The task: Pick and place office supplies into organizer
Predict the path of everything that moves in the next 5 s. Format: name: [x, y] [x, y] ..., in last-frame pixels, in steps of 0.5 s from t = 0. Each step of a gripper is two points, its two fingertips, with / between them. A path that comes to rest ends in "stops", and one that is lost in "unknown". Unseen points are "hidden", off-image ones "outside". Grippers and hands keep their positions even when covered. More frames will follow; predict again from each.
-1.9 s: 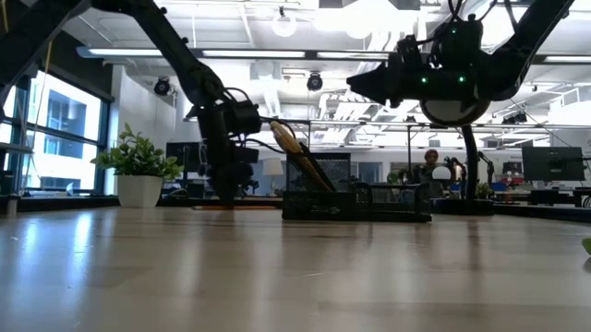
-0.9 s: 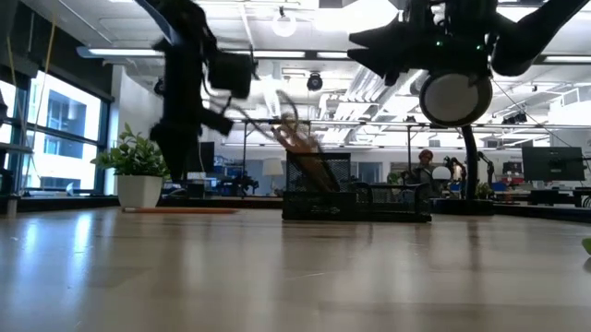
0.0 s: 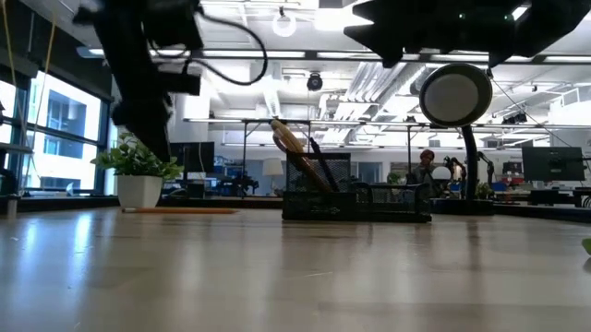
orange pencil: [180, 210] [180, 210] [181, 211] [181, 212] [169, 218] [129, 224] [114, 225] [113, 225] [124, 224] [186, 212] [278, 130]
robot's left gripper: [168, 159]/[168, 161] [197, 181]/[202, 181] [193, 205]/[197, 207] [196, 219]/[200, 217] [183, 219]/[180, 213] [177, 161]/[175, 157] [161, 98]/[159, 96] [158, 85]/[157, 84] [147, 64]/[146, 63] [141, 40]/[140, 38] [137, 34]/[135, 32]
robot's right gripper: [351, 12]/[344, 30] [349, 18]/[343, 36] [349, 19]/[343, 37] [349, 23]/[343, 41] [348, 28]/[343, 47] [234, 99]/[242, 112] [144, 204]/[163, 201] [152, 237]/[165, 232] [171, 243]/[172, 243] [238, 187]/[238, 187] [304, 113]/[304, 113]

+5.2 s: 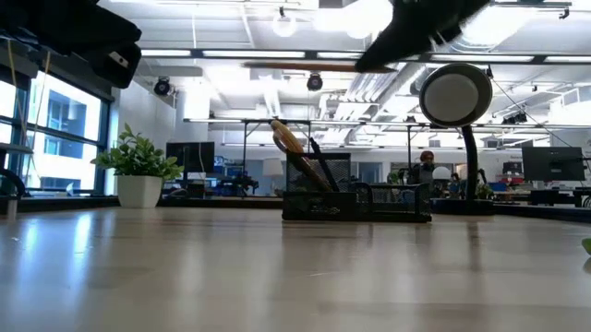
orange pencil: [319, 66] [336, 53] [256, 108] [112, 210] [87, 232] [93, 233] [116, 241] [138, 250] [143, 252] stops
robot's left gripper: [137, 33]/[135, 31] [190, 21]/[188, 16] [244, 46]/[241, 22] [218, 80]/[206, 53] [160, 165]/[150, 149] [147, 220]/[139, 214] [206, 209]/[213, 203] [228, 148]/[234, 138] [165, 51]/[156, 7] outside outside
robot's right gripper: [355, 67]/[356, 67] [369, 52]/[369, 52] [343, 43]/[343, 43] [336, 106]/[336, 108] [300, 123]/[302, 125] [314, 128]/[314, 128] [403, 161]/[399, 160] [422, 120]/[411, 119] [344, 140]/[313, 137] [286, 234]/[262, 226] [288, 272]/[266, 262]

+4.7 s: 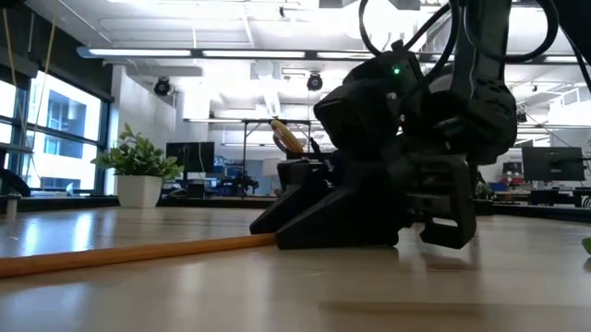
orange pencil: [143, 252] [143, 252] [176, 221] [217, 181] [258, 142] [305, 129] [354, 122] [340, 129] [333, 162] stops
robot's right gripper: [282, 257]/[258, 247] [288, 274]/[269, 265] [288, 281]/[285, 279] [284, 258]/[282, 258] [325, 154]/[324, 154] [357, 81]/[357, 80] [386, 95]/[385, 95] [375, 107]/[375, 106] [367, 135]/[366, 134] [358, 132]/[353, 129] [364, 84]/[360, 85]

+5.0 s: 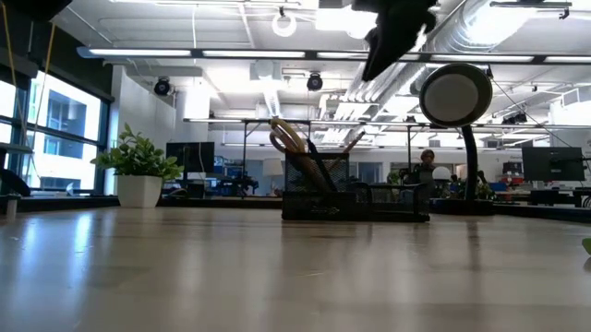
robot's left gripper: outside outside [277, 5]/outside outside outside outside outside [179, 18]/outside stops
robot's right gripper: [367, 80]/[363, 82] [432, 89]/[417, 97] [546, 143]/[516, 153] outside outside outside outside outside outside outside outside

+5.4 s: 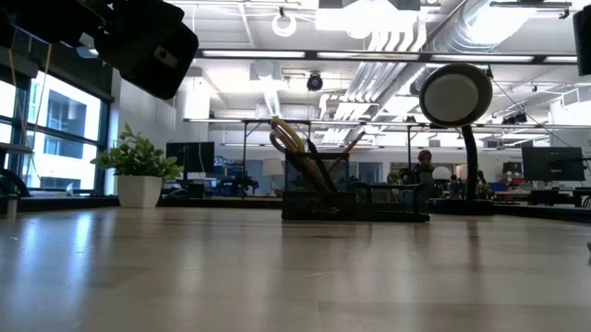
green sticky note pad: [589, 247] [545, 202] [429, 138] [403, 146] [392, 166] [382, 186] [384, 200] [384, 202] [384, 211] stops
robot's left gripper: [179, 17]/outside [180, 19]/outside [178, 27]/outside [165, 28]/outside [166, 30]/outside [160, 49]/outside [148, 44]/outside [147, 44]/outside [147, 44]/outside [147, 43]/outside outside
robot's right gripper: outside outside [424, 124]/[424, 124] [390, 138]/[390, 138] [394, 170]/[394, 170] [385, 180]/[385, 180] [390, 206]/[390, 206] [389, 208]/[389, 208] [390, 209]/[390, 209] [387, 201]/[386, 195] [385, 140]/[387, 140]

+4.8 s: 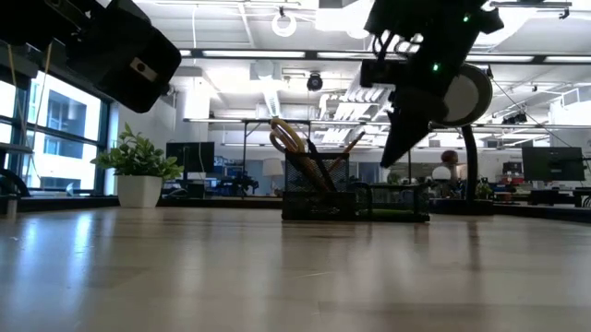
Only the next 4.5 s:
robot's left gripper: [150, 34]/outside outside outside [154, 55]/[126, 30] [125, 68]/[123, 67] [114, 44]/[114, 44] [123, 52]/[121, 51] [139, 66]/[138, 64] stops
robot's right gripper: [382, 168]/[383, 165] [385, 97]/[386, 102] [411, 71]/[411, 71] [450, 94]/[450, 94] [458, 102]/[458, 103] [457, 87]/[457, 87] [457, 91]/[457, 92] [458, 81]/[458, 81] [464, 71]/[464, 71] [463, 79]/[463, 79]

